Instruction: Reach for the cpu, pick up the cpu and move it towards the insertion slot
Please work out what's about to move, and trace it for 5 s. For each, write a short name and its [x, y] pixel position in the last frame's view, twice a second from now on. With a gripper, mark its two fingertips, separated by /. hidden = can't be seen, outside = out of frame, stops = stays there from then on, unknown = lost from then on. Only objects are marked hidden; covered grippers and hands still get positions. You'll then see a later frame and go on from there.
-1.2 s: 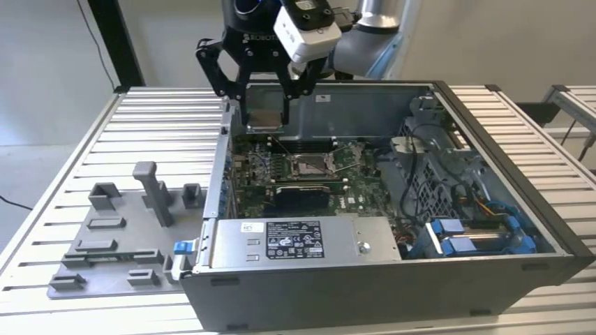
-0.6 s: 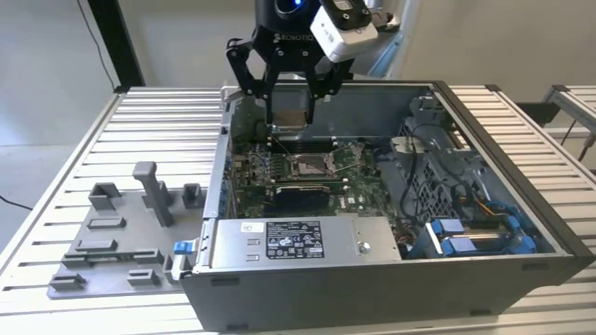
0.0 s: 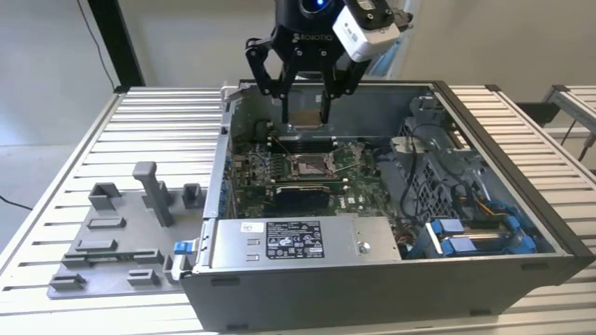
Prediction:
square cpu chip: [304, 119] [319, 118] [331, 118] [334, 117] [334, 116] [333, 113] [331, 110] [330, 107] [328, 104] [326, 100] [324, 97]
gripper: [306, 127]/[306, 127] [319, 127]/[319, 127] [332, 127]/[332, 127] [335, 127]/[335, 127] [335, 126]/[335, 126] [334, 121]/[334, 121] [332, 118]/[332, 118] [331, 115]/[331, 115] [329, 111]/[329, 111] [327, 107]/[327, 107] [325, 103]/[325, 103]

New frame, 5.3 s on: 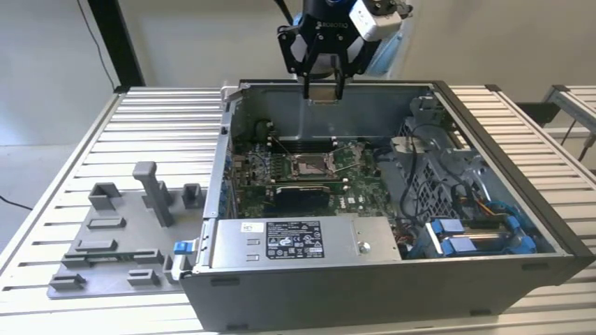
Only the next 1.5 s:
gripper: [323, 101]/[323, 101] [321, 97]/[321, 97] [319, 92]/[319, 92] [318, 89]/[318, 89]

